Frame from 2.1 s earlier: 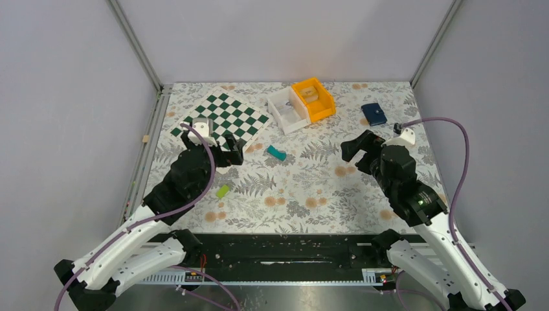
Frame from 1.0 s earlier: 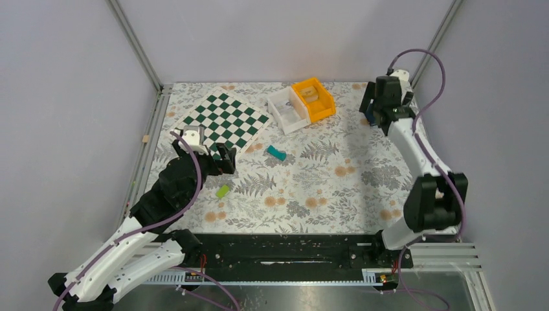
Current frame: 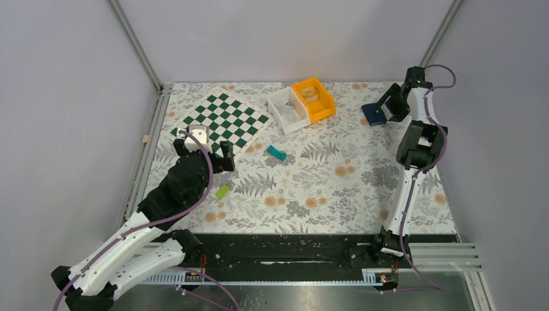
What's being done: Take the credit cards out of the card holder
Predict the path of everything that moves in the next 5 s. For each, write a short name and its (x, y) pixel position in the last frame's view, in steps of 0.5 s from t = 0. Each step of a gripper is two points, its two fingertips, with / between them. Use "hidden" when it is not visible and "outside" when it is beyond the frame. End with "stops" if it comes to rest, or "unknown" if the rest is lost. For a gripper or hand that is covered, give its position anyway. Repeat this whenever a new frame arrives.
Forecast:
dark blue card holder: (373, 113) (372, 113) (365, 114) (361, 144) (325, 181) (314, 194) (308, 200) (304, 204) (301, 206) stops
robot's left gripper: (202, 145)/(231, 146) (200, 145)/(230, 146) (200, 145)/(230, 146) (199, 145)/(228, 146) (204, 149)/(232, 151) (203, 150)/(231, 151) (210, 165)/(236, 164) (234, 186)/(257, 183) (233, 194)/(254, 190) (229, 190)/(249, 184) (226, 193)/(246, 187)
robot's right gripper: (377, 109)/(389, 119) (375, 110)/(382, 121) (377, 119)/(377, 119) (375, 145)/(375, 145) (338, 182)/(338, 182) (318, 201)/(323, 203) (306, 193)/(324, 193) (301, 202)/(318, 201) (298, 214)/(310, 214) (300, 199)/(312, 199) (298, 204)/(309, 202)

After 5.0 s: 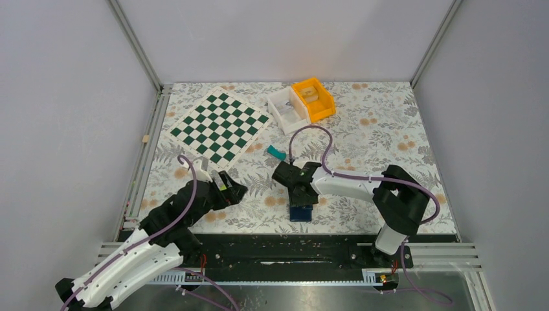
dark blue card holder: (300, 207) (300, 207) (300, 208) (299, 208) (299, 208) (295, 208) (285, 208) stops
robot's left gripper: (226, 193)/(246, 187) (227, 195)/(247, 190) (235, 200)/(255, 196) (235, 199)/(255, 194) (234, 200)/(253, 195) (235, 203)/(254, 198) (242, 204)/(260, 199) (251, 211)/(269, 207) (260, 211)/(281, 212) (263, 209)/(287, 213) (262, 207)/(285, 209)
robot's right gripper: (298, 204)/(309, 202) (304, 202)/(304, 202) (299, 201)/(303, 200) (299, 205)/(309, 205) (304, 204)/(305, 204) (299, 203)/(299, 203) (294, 203)/(294, 203) (303, 215)/(310, 214) (301, 211)/(302, 211) (295, 209)/(295, 209) (294, 207)/(294, 207)

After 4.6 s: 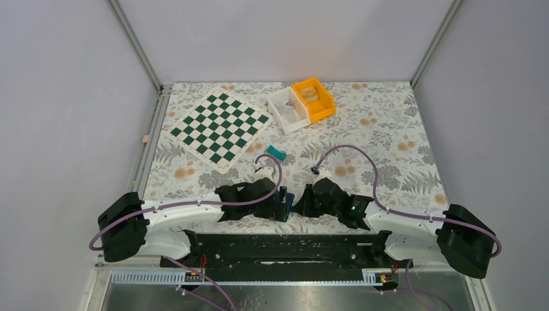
robot's left gripper: (263, 209)/(286, 212) (262, 206)/(285, 208) (260, 205)/(283, 208) (255, 203)/(276, 205) (241, 206)/(260, 204) (254, 196)/(273, 195) (257, 199)/(276, 199) (260, 199)/(276, 199) (262, 199)/(275, 198) (269, 199)/(284, 198) (274, 198)/(289, 198)
robot's right gripper: (294, 208)/(294, 208) (294, 206)/(294, 206) (293, 205)/(293, 205) (296, 207)/(296, 207) (301, 205)/(301, 205) (294, 198)/(294, 198) (296, 200)/(296, 200) (316, 211)/(316, 211) (319, 207)/(319, 207) (316, 204)/(316, 204) (315, 202)/(317, 202)

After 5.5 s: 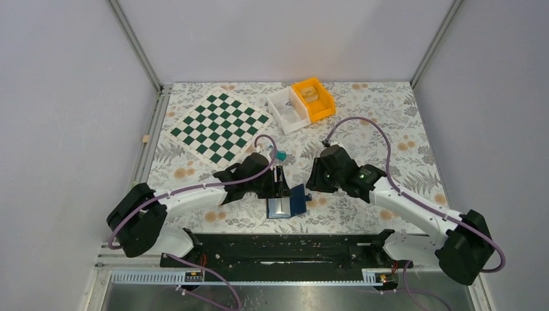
robot's left gripper: (279, 195)/(292, 194) (287, 195)/(298, 193) (284, 186)/(295, 183) (250, 167)/(263, 161) (234, 188)/(246, 180) (240, 199)/(251, 191) (244, 203)/(255, 196) (250, 203)/(261, 197) (265, 200)/(276, 195) (274, 200)/(285, 196) (280, 200)/(291, 197)
robot's right gripper: (306, 186)/(313, 186) (293, 193)/(300, 192) (280, 207)/(291, 204) (264, 199)/(283, 194) (272, 200)/(291, 196) (274, 201)/(291, 198) (276, 200)/(290, 198) (280, 200)/(289, 200) (285, 201)/(297, 200) (294, 200)/(307, 199) (305, 201)/(315, 201)

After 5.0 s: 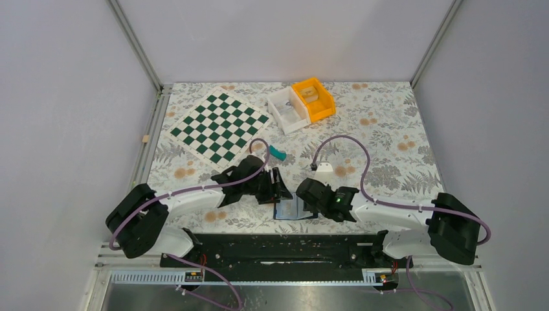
robot's left gripper: (281, 200)/(292, 197) (293, 210)/(303, 207) (303, 211)/(313, 209) (309, 214)/(319, 214) (308, 215)/(318, 216) (306, 216)/(316, 217) (303, 211)/(313, 212) (282, 203)/(291, 202) (283, 207)/(289, 206) stops
robot's right gripper: (306, 201)/(315, 201) (308, 191)/(310, 191) (311, 190)/(313, 190) (316, 185)/(319, 185) (309, 190)/(310, 191) (302, 193)/(303, 194) (304, 200)/(305, 201) (297, 202)/(299, 202) stops

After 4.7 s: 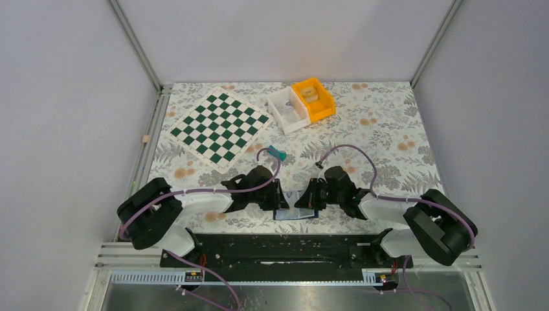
silver credit card: (293, 204) (295, 204) (295, 204) (296, 204) (298, 204) (303, 204) (309, 205) (313, 205) (314, 203) (309, 194) (303, 185)
robot's left gripper: (285, 207)/(288, 207) (285, 207)/(289, 207) (285, 207)/(289, 207) (285, 207)/(289, 207) (284, 208)/(288, 207) (283, 208)/(288, 207) (277, 209)/(282, 209) (277, 209)/(282, 208) (270, 209)/(280, 208) (280, 198)/(291, 197) (284, 199)/(294, 197)
robot's right gripper: (296, 204)/(296, 204) (302, 205)/(302, 205) (302, 205)/(302, 205) (302, 204)/(302, 204) (304, 205)/(304, 205) (309, 205)/(309, 205) (315, 208)/(315, 208) (321, 208)/(321, 208) (321, 207)/(321, 207) (313, 193)/(313, 193) (307, 188)/(307, 188)

